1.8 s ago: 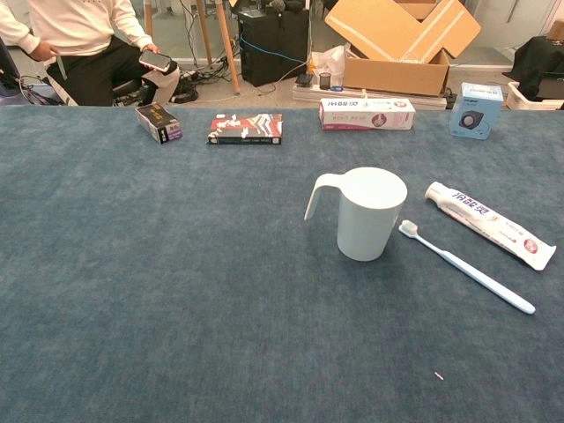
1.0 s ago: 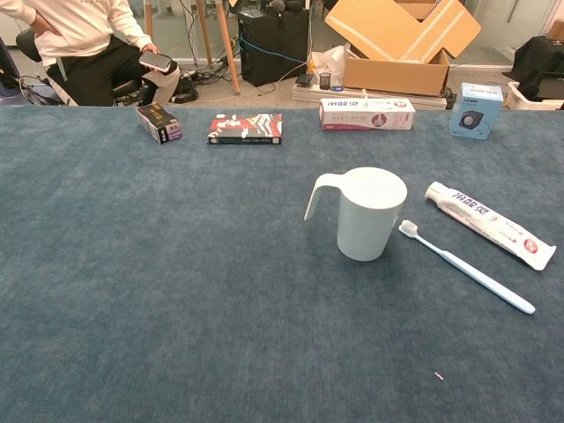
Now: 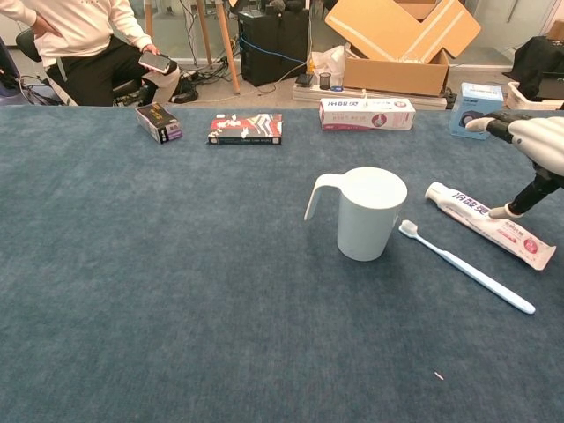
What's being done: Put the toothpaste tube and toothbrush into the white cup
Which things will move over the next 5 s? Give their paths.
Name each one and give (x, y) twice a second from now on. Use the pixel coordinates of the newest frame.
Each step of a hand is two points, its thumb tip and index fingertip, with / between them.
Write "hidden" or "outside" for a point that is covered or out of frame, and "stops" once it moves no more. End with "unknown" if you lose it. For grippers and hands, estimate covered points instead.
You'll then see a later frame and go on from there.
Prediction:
white toothpaste tube: (492, 226) (492, 226) (494, 219) (496, 215) (496, 214) (496, 214) (496, 214) (496, 214) (497, 215) (488, 203) (472, 172)
five-fingered robot hand: (490, 213)/(467, 127) (475, 230)/(451, 148) (491, 230)/(468, 150) (509, 220)/(485, 140) (507, 216)/(478, 140) (491, 219)/(464, 160) (476, 225)/(459, 185) (467, 227)/(457, 199) (464, 225)/(460, 202) (463, 206)/(462, 183) (465, 167)/(466, 139)

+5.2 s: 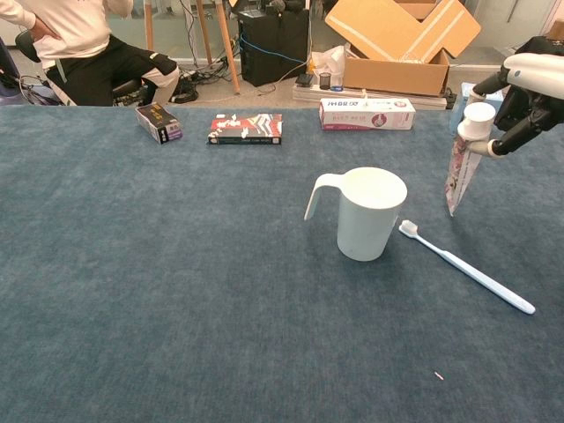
white toothpaste tube: (466, 154) (457, 119) (438, 56) (419, 71) (401, 110) (391, 136) (383, 158) (372, 180) (367, 188) (362, 183) (361, 182)
five-fingered robot hand: (470, 146)/(470, 115) (463, 110)/(464, 74) (457, 31)/(458, 0) (434, 51)/(436, 17) (407, 103)/(406, 56) (397, 127)/(395, 82) (387, 149)/(384, 107) (372, 172)/(372, 136) (363, 180)/(360, 144) (363, 189)/(349, 137) (368, 185)/(341, 122)

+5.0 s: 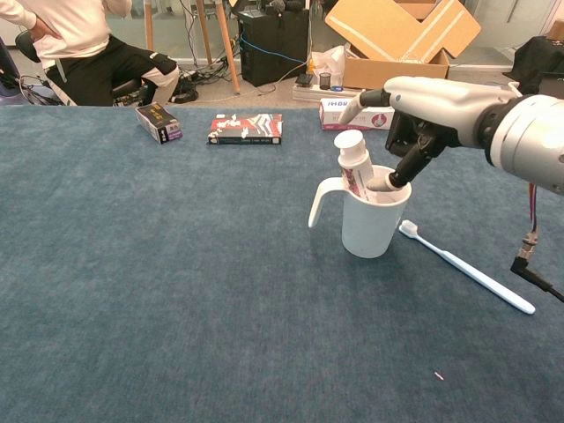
five-fingered robot hand: (368, 185)/(341, 122) (432, 166)/(391, 85) (540, 220)/(486, 191) (533, 244)/(489, 256) (525, 269)/(484, 281) (529, 269)/(491, 281) (543, 246)/(508, 257) (531, 236)/(498, 235) (496, 260)/(475, 234) (482, 274)/(467, 251) (470, 281)/(457, 259)

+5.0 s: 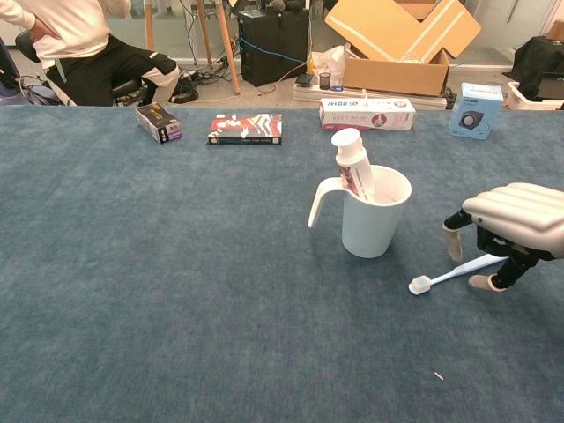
light blue toothbrush: (465, 268) (465, 268) (465, 268) (465, 268) (473, 272) (468, 263) (455, 237) (437, 189) (427, 115) (422, 75) (415, 78)
five-fingered robot hand: (470, 281)/(457, 259) (459, 279)/(451, 263) (457, 278)/(450, 263) (456, 278)/(454, 267) (458, 282)/(463, 269) (457, 271)/(461, 260) (446, 245)/(453, 233) (432, 198)/(439, 183) (422, 129)/(433, 114) (416, 82)/(428, 70) (409, 79)/(421, 71)

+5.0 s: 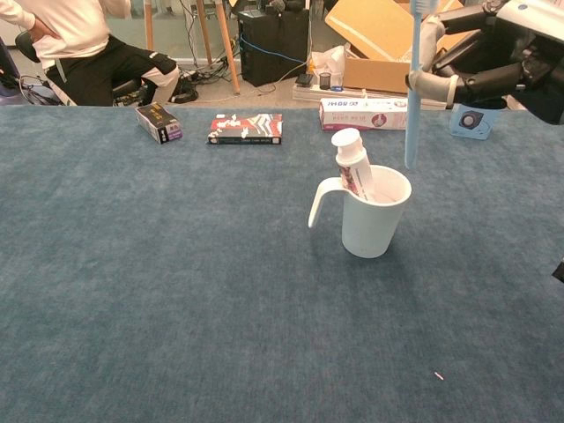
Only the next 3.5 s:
light blue toothbrush: (415, 78) (403, 93) (400, 111) (403, 126) (402, 157) (387, 187) (377, 197) (377, 197)
five-fingered robot hand: (409, 79)/(421, 71) (397, 100)/(409, 92) (395, 116)/(406, 108) (398, 127)/(409, 119) (406, 132)/(412, 117) (431, 112)/(421, 82) (494, 106)/(474, 47) outside

